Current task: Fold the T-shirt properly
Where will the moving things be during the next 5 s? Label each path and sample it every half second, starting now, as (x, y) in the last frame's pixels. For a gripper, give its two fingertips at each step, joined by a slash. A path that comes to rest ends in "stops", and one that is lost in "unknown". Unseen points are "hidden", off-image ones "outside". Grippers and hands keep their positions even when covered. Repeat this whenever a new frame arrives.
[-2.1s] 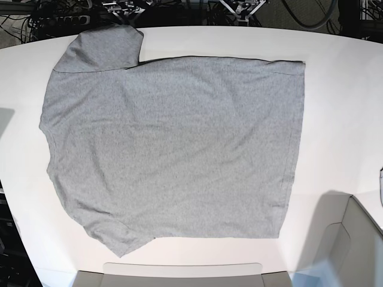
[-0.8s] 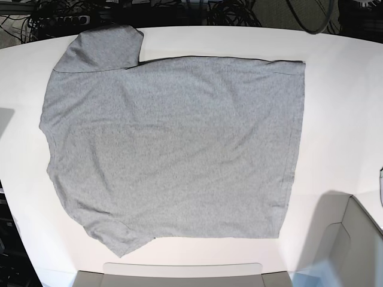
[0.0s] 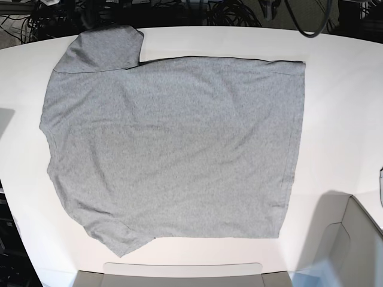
grey T-shirt: (168, 143) (168, 143) (168, 143) (168, 143) (168, 143) (168, 143) (168, 143) (170, 137) (172, 134) (173, 141) (174, 149)
robot's left gripper: (269, 7)/(264, 6) (269, 6)/(264, 5) (269, 6)/(265, 6) (273, 24)/(269, 24) (296, 63)/(291, 65) (301, 54)/(297, 58) (289, 66)/(285, 69) (280, 72)/(280, 73) (298, 58)/(297, 59) (302, 77)/(302, 77) (300, 97)/(300, 98)
robot's right gripper: (89, 29)/(78, 30) (75, 43)/(67, 40) (72, 48)/(66, 43) (87, 50)/(81, 46) (91, 49)/(85, 45) (91, 49)/(85, 45) (91, 48)/(85, 44) (89, 43)/(89, 42) (71, 44)/(70, 44) (66, 63)/(65, 63) (61, 97)/(60, 97)

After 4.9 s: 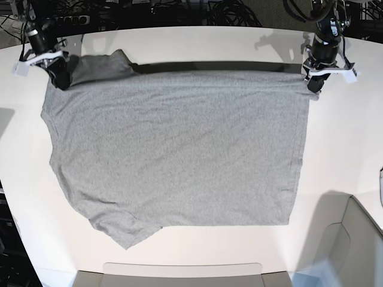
grey T-shirt: (174, 146) (174, 156) (174, 163) (175, 166) (175, 168) (175, 170) (175, 170) (175, 170) (175, 169) (176, 149) (178, 129)
robot's left gripper: (304, 90)/(304, 90) (303, 116)/(302, 117) (304, 132)/(303, 132) (300, 145)/(300, 146) (294, 150)/(294, 151) (295, 153)/(293, 155) (299, 156)/(297, 159) (268, 130)/(268, 131) (279, 118)/(279, 118) (284, 91)/(284, 91) (292, 57)/(292, 57)
robot's right gripper: (61, 90)/(61, 90) (69, 119)/(68, 119) (63, 142)/(63, 142) (68, 150)/(67, 150) (69, 160)/(68, 160) (71, 166)/(69, 166) (79, 173)/(70, 173) (73, 134)/(71, 133) (63, 123)/(62, 123) (67, 103)/(66, 103) (55, 82)/(54, 82)

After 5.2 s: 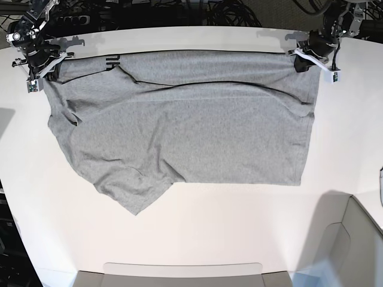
grey T-shirt: (178, 121) (186, 116) (186, 116) (186, 116) (188, 114) stops
robot's left gripper: (296, 49)/(296, 49) (304, 72)/(304, 72) (305, 94)/(305, 94) (282, 108)/(282, 108) (276, 118)/(276, 118) (276, 118)/(276, 118) (276, 118)/(276, 118) (276, 118)/(276, 118) (292, 148)/(285, 151) (308, 172)/(300, 172) (299, 171)/(292, 171)
robot's right gripper: (50, 77)/(49, 77) (34, 96)/(32, 96) (54, 147)/(52, 147) (110, 165)/(109, 166) (93, 141)/(91, 142) (100, 187)/(88, 191) (99, 184)/(89, 186) (115, 175)/(104, 176) (128, 175)/(118, 177) stops

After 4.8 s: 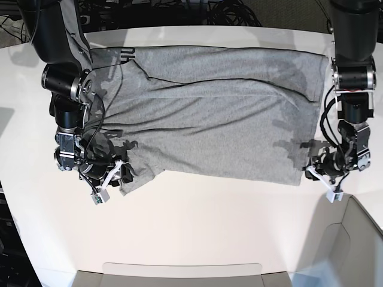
grey T-shirt: (189, 113) (189, 113) (189, 114) (189, 114) (188, 114) (187, 108) (186, 102) (186, 91) (185, 88) (185, 86) (184, 84)
robot's left gripper: (306, 171)/(299, 171) (292, 168)/(284, 167) (291, 170)/(283, 170) (282, 171)/(281, 171) (280, 167)/(279, 167) (295, 167)/(294, 167) (311, 148)/(310, 148) (316, 119)/(315, 119) (315, 100)/(314, 100) (314, 94)/(313, 93) (313, 80)/(312, 79)
robot's right gripper: (127, 174)/(117, 177) (128, 174)/(118, 177) (128, 174)/(118, 177) (125, 178)/(124, 178) (117, 189)/(116, 189) (106, 187)/(105, 188) (81, 169)/(80, 169) (77, 139)/(76, 139) (75, 121)/(74, 121) (79, 95)/(78, 96) (82, 82)/(81, 82)

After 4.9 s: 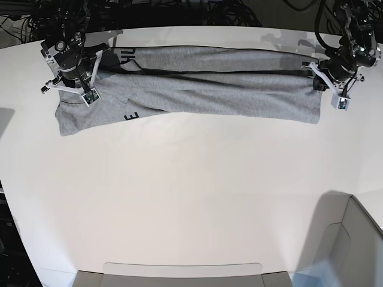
grey T-shirt: (184, 84) (184, 84) (184, 85) (183, 86) (182, 86) (187, 86) (197, 85) (207, 83) (193, 83) (183, 83) (178, 83)
robot's left gripper: (313, 82)/(312, 81) (317, 83)/(306, 79) (321, 87)/(310, 84) (304, 79)/(294, 76) (286, 80)/(284, 79) (317, 78)/(315, 77) (326, 79)/(324, 79) (327, 87)/(325, 87) (272, 89)/(270, 88) (219, 72)/(217, 70) (211, 75)/(209, 73)
robot's right gripper: (81, 83)/(80, 83) (87, 79)/(77, 84) (87, 80)/(76, 86) (87, 82)/(76, 88) (87, 84)/(75, 90) (87, 85)/(75, 91) (87, 87)/(75, 93) (89, 88)/(77, 94) stops

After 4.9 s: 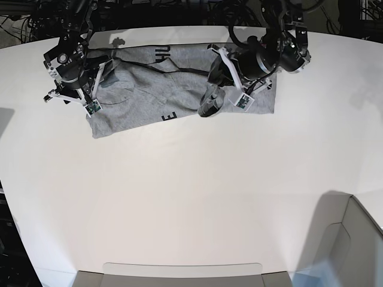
grey T-shirt: (178, 83) (177, 83) (177, 83) (177, 83) (177, 83) (196, 80) (160, 93) (136, 103) (159, 99) (172, 97) (180, 95)
robot's left gripper: (211, 75)/(209, 73) (209, 78)/(200, 70) (242, 90)/(241, 90) (242, 82)/(242, 82) (237, 80)/(237, 80) (237, 75)/(237, 75) (238, 76)/(237, 75) (238, 76)/(238, 75) (248, 77)/(248, 77) (260, 74)/(259, 74) (260, 76)/(259, 75)
robot's right gripper: (89, 89)/(78, 95) (89, 89)/(78, 95) (97, 100)/(84, 105) (65, 106)/(54, 106) (110, 91)/(102, 92) (138, 89)/(135, 90) (96, 109)/(94, 109) (67, 133)/(64, 134) (142, 122)/(139, 123) (182, 109)/(179, 110) (212, 86)/(207, 90)

